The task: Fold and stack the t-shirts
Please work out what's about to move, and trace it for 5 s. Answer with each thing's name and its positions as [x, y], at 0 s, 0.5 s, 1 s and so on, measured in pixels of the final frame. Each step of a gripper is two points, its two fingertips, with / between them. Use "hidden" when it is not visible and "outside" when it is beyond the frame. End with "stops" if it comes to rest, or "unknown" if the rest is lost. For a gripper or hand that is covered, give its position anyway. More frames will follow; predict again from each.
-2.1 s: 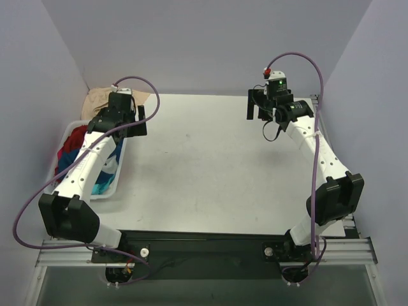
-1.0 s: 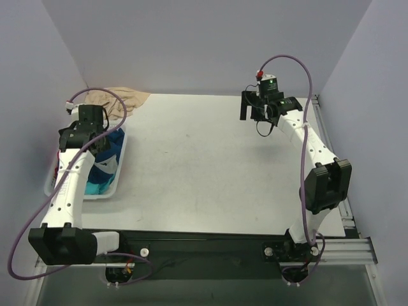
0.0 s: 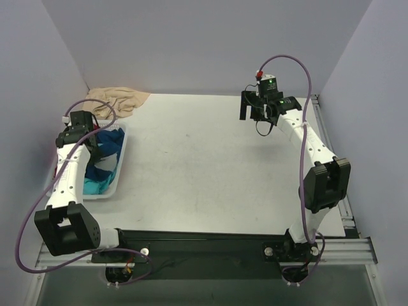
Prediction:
dark blue t-shirt with cartoon print: [92, 157] [91, 148] [93, 120] [93, 105] [165, 85] [221, 142] [216, 149] stops
turquoise t-shirt: [92, 181] [94, 175] [99, 164] [103, 169] stops
robot's left gripper: [93, 163]/[93, 163] [88, 127]/[88, 127] [81, 84]/[81, 84] [74, 63]/[74, 63] [150, 43]/[150, 43] [202, 130]/[202, 130] [169, 146]/[185, 145] [153, 151]/[164, 151] [153, 164]/[163, 163] [154, 168]/[163, 167] [158, 168]/[159, 168]
robot's right gripper: [242, 116]/[265, 117] [243, 116]/[265, 117] [243, 100]/[266, 101] [243, 100]/[266, 102] [249, 101]/[271, 104] [272, 106]/[293, 115] [250, 121]/[271, 126] [243, 127]/[264, 131] stops

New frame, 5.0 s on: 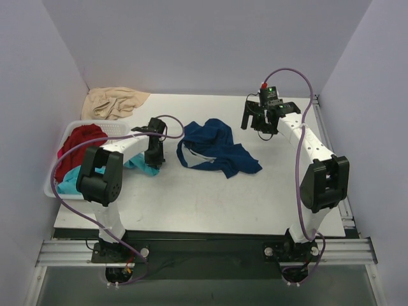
turquoise t-shirt: [103, 170] [102, 167] [100, 162] [90, 168] [88, 171] stops
robot's left gripper: [158, 168]/[158, 168] [147, 141]/[147, 141] [86, 117]/[86, 117] [41, 133]/[41, 133] [55, 161]/[68, 151] [90, 125]/[104, 118] [152, 140]/[164, 139] [166, 147]/[177, 147] [175, 153]/[185, 153] [181, 154]/[188, 154] [175, 138]/[175, 138]
robot's right gripper: [244, 128]/[264, 131] [244, 128]/[264, 131] [243, 124]/[263, 128] [239, 124]/[258, 127] [241, 125]/[255, 127] [237, 136]/[260, 136] [234, 148]/[251, 147] [233, 158]/[248, 158] [242, 164]/[245, 165] [244, 161]/[246, 162] [240, 158]/[252, 160]

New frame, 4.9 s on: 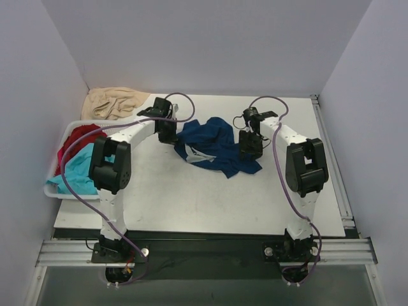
dark blue t-shirt with cartoon print: [215, 148] [191, 137] [191, 138] [190, 140] [187, 140] [189, 122] [192, 110] [191, 116] [200, 135] [207, 133] [209, 110]
robot's left gripper: [177, 144]/[177, 144] [169, 103]/[169, 103] [163, 102]/[163, 102] [155, 117]/[155, 117] [147, 116]/[147, 116] [143, 84]/[143, 84] [143, 75]/[143, 75] [122, 60]/[122, 60] [166, 89]/[166, 89] [176, 87]/[176, 87] [176, 76]/[176, 76]
robot's right gripper: [242, 159]/[251, 160] [235, 158]/[249, 160] [224, 133]/[236, 135] [211, 130]/[221, 131] [219, 131]/[220, 131] [251, 90]/[253, 91] [266, 82]/[268, 82] [267, 100]/[270, 99] [269, 113]/[271, 114] [273, 108]/[275, 108] [279, 101]/[281, 101]

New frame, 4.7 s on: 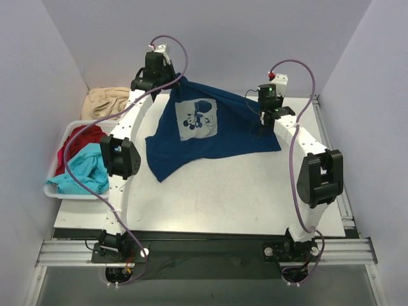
dark blue t-shirt with cartoon print: [206, 126] [211, 95] [202, 89] [203, 121] [207, 140] [209, 143] stops
robot's left gripper: [178, 81]/[178, 81] [170, 55]/[170, 55] [140, 30]/[140, 30] [149, 37]/[149, 37] [181, 111]/[181, 111] [158, 94]/[175, 91] [152, 133]/[165, 131] [149, 180]/[159, 176] [155, 199]/[165, 196] [158, 201]/[167, 198] [161, 201]/[169, 200]
robot's right gripper: [274, 108]/[276, 109] [291, 85]/[294, 86] [292, 93]/[294, 93] [292, 96]/[294, 96] [271, 113]/[273, 113] [279, 102]/[296, 105] [269, 115]/[286, 117] [257, 124]/[273, 126] [255, 129]/[270, 130] [258, 130]/[273, 132] [259, 132]/[274, 134]

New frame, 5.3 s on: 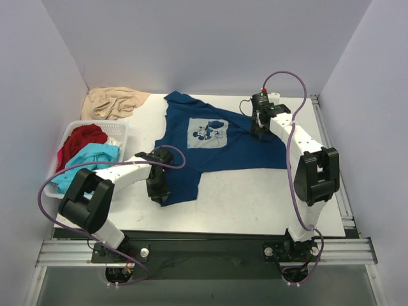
dark blue t-shirt with cartoon print: [210, 145] [209, 144] [209, 142] [208, 142] [208, 142] [208, 142] [207, 138] [206, 129] [203, 108] [195, 97] [193, 102]
robot's left gripper: [161, 203]/[164, 202] [156, 195]/[156, 195] [143, 174]/[143, 174] [143, 175]/[143, 175] [143, 174]/[143, 174] [143, 173]/[143, 173] [141, 170]/[141, 170] [140, 118]/[140, 118] [117, 53]/[117, 53] [86, 15]/[86, 15] [115, 30]/[115, 30]
robot's right gripper: [260, 132]/[275, 134] [264, 136]/[279, 138] [271, 156]/[285, 161] [271, 172]/[283, 177] [272, 172]/[284, 178] [272, 172]/[283, 179] [275, 174]/[277, 176] [282, 135]/[284, 136] [295, 87]/[298, 88] [298, 84]/[300, 85] [293, 80]/[295, 81]

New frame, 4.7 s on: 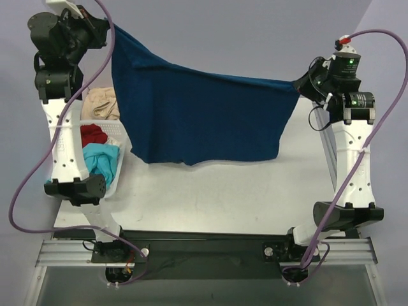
dark blue t-shirt with cartoon print: [198, 111] [188, 94] [171, 97] [182, 119] [208, 102] [209, 75] [215, 132] [211, 146] [211, 147] [211, 143] [210, 140]
robot's left gripper: [107, 21]/[107, 21] [107, 23]/[107, 23] [55, 7]/[55, 7] outside [136, 40]/[136, 40] [137, 28]/[137, 28] [159, 178]/[159, 178] [148, 181]/[148, 181] [145, 178]/[145, 178] [151, 158]/[151, 158] [151, 143]/[151, 143]
robot's right gripper: [296, 83]/[299, 85] [294, 77]/[297, 78] [309, 85]/[312, 86] [299, 72]/[302, 73] [287, 68]/[289, 69] [295, 84]/[298, 85] [271, 164]/[273, 166] [276, 179]/[278, 180] [281, 176]/[283, 178] [283, 163]/[285, 165] [281, 156]/[283, 158]

